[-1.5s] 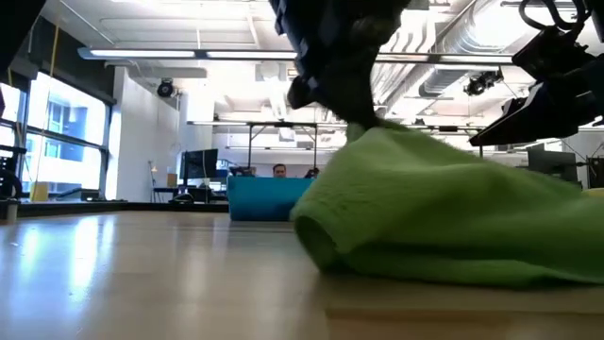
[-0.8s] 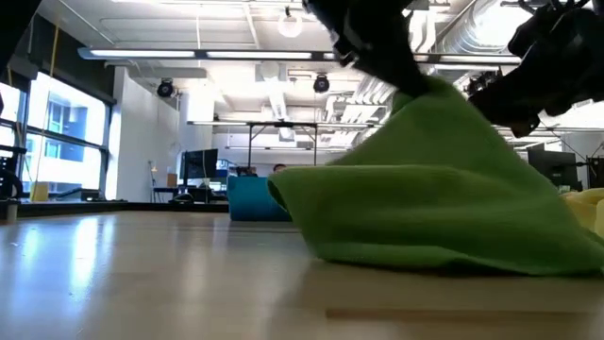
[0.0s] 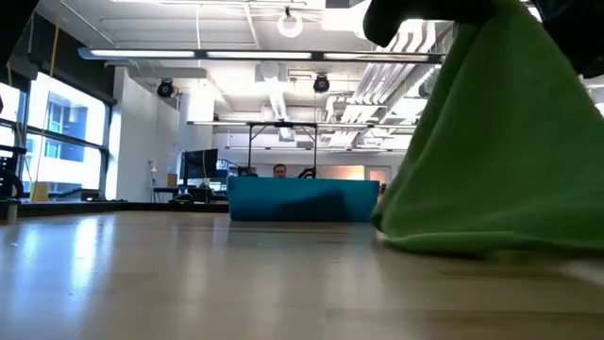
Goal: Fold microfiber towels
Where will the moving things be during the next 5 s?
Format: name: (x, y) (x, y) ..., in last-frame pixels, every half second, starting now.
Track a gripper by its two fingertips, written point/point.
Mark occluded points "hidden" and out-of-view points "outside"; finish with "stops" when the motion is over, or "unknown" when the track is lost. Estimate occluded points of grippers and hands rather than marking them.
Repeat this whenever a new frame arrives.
green microfiber towel: (502, 156) (477, 159) (452, 162) (428, 165) (431, 157) (435, 150) (428, 140) (429, 124) (452, 116) (440, 133) (433, 146)
robot's left gripper: outside (433, 49)/(433, 49) (433, 48)/(433, 48) (430, 50)/(430, 50) (425, 56)/(425, 56) (427, 47)/(427, 48) (412, 26)/(412, 26) (414, 7)/(414, 7) outside (422, 14)/(423, 14) (421, 48)/(421, 48)
robot's right gripper: (492, 45)/(470, 60) (561, 63)/(524, 94) (536, 68)/(508, 98) (516, 80)/(490, 100) (483, 68)/(466, 84) (501, 74)/(481, 95) (512, 93)/(490, 112) (523, 106)/(499, 124) (519, 100)/(494, 116) (522, 76)/(494, 97) (492, 143)/(474, 149)

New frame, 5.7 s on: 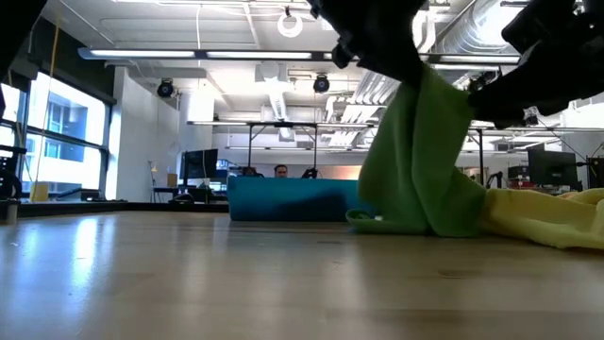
green microfiber towel: (421, 166) (423, 142) (419, 132) (422, 130) (435, 122) (446, 114) (455, 107) (465, 101) (457, 128) (444, 164) (432, 201)
robot's left gripper: (424, 76)/(424, 76) (415, 33)/(415, 33) (413, 21)/(413, 21) (415, 17)/(415, 17) outside outside outside outside (405, 3)/(406, 2) (376, 90)/(379, 96) (359, 127)/(363, 134)
robot's right gripper: (466, 101)/(453, 112) (483, 120)/(465, 123) (471, 121)/(459, 122) (456, 106)/(449, 106) (455, 86)/(447, 90) (463, 115)/(456, 118) (466, 95)/(453, 103) (463, 97)/(456, 102) (457, 100)/(457, 100) (472, 118)/(472, 118) (490, 130)/(490, 130)

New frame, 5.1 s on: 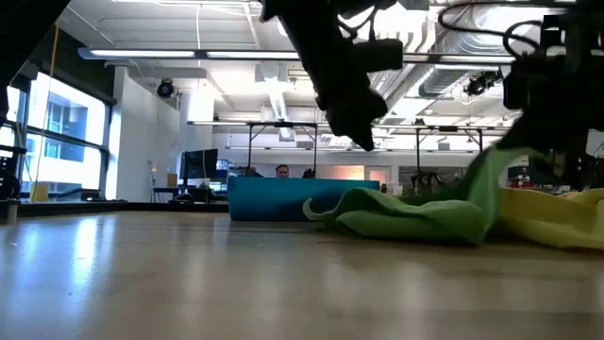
green microfiber towel: (429, 208) (463, 201) (478, 204) (480, 213) (466, 210) (439, 199) (396, 162) (371, 138) (355, 127) (344, 131) (339, 165)
robot's left gripper: (366, 134)/(369, 140) (384, 161)/(386, 165) (328, 212)/(330, 216) (330, 222)/(333, 220) (338, 221)/(339, 221) (316, 172)/(316, 172) (290, 91)/(290, 91) (288, 42)/(288, 42) (291, 23)/(291, 23) (273, 21)/(273, 21) (241, 77)/(241, 77)
robot's right gripper: (498, 150)/(498, 150) (532, 153)/(532, 153) (601, 162)/(601, 162) (594, 221)/(594, 221) (539, 212)/(539, 212) (494, 164)/(494, 164) (459, 85)/(459, 85) (439, 48)/(439, 48) (429, 36)/(429, 36) (405, 33)/(405, 33) (440, 85)/(440, 85)

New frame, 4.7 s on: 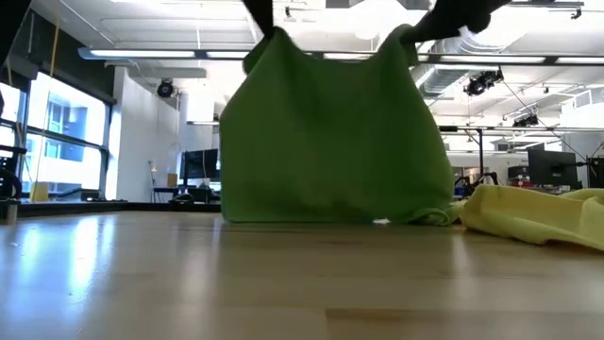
green microfiber towel: (335, 140) (342, 181) (317, 170) (301, 173) (292, 197) (288, 209) (288, 208) (291, 208) (291, 213) (288, 223) (278, 226)
robot's left gripper: (266, 30)/(266, 30) (222, 110)/(222, 110) (135, 93)/(135, 93) outside (152, 126)/(152, 126) (184, 162)/(184, 162) (174, 163)/(174, 163) (191, 159)/(191, 159) (192, 159)/(192, 160) (197, 153)/(194, 159) (194, 164)/(184, 169)
robot's right gripper: (398, 41)/(398, 41) (480, 123)/(480, 123) outside outside (483, 181)/(483, 181) (448, 196)/(448, 196) (435, 173)/(435, 173) (435, 180)/(435, 180) (442, 177)/(431, 171) (398, 172)/(395, 174) (383, 238)/(378, 232)

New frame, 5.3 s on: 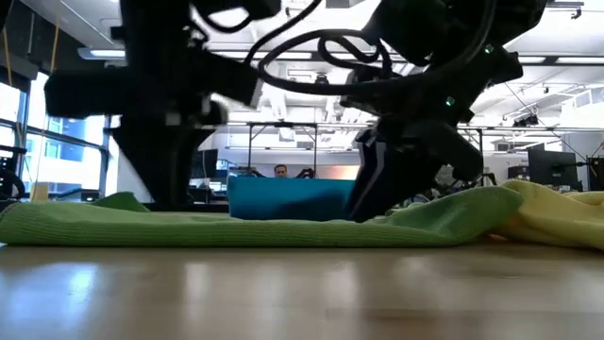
green microfiber towel: (269, 227) (255, 227) (240, 226) (229, 222) (218, 223) (218, 223) (226, 224) (235, 225) stops
robot's left gripper: (172, 194)/(160, 200) (112, 229)/(97, 237) (64, 231)/(41, 239) (62, 232)/(39, 239) (65, 231)/(41, 239) (81, 218)/(59, 223) (84, 216)/(63, 221) (91, 216)/(72, 221) (94, 217)/(75, 222) (82, 226)/(63, 232) (68, 228)/(50, 234)
robot's right gripper: (353, 221)/(346, 214) (381, 208)/(374, 203) (400, 227)/(393, 221) (395, 202)/(391, 194) (412, 175)/(408, 169) (379, 189)/(377, 188) (421, 237)/(416, 233) (401, 187)/(397, 185) (375, 228)/(373, 223) (406, 232)/(400, 225) (404, 213)/(398, 208)

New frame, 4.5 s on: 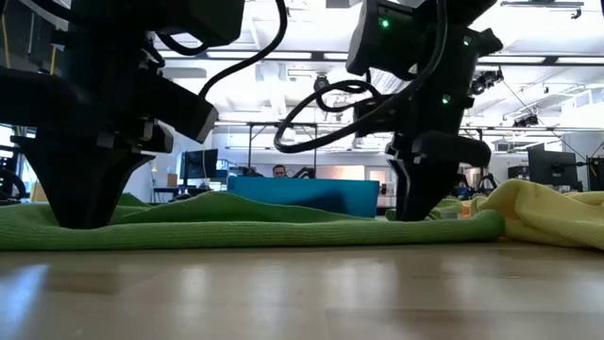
yellow microfiber towel: (545, 214) (545, 214) (548, 214) (558, 214) stops
robot's left gripper: (82, 226)/(63, 232) (67, 228)/(49, 234) (68, 228)/(51, 234) (68, 229)/(52, 235) (126, 197)/(112, 199) (167, 189)/(159, 195) (137, 209)/(129, 217) (142, 189)/(132, 195) (80, 216)/(66, 225) (40, 206)/(26, 215) (92, 178)/(82, 185)
robot's right gripper: (405, 230)/(399, 223) (407, 216)/(402, 210) (456, 230)/(446, 222) (510, 235)/(492, 229) (421, 221)/(413, 212) (412, 248)/(409, 239) stops

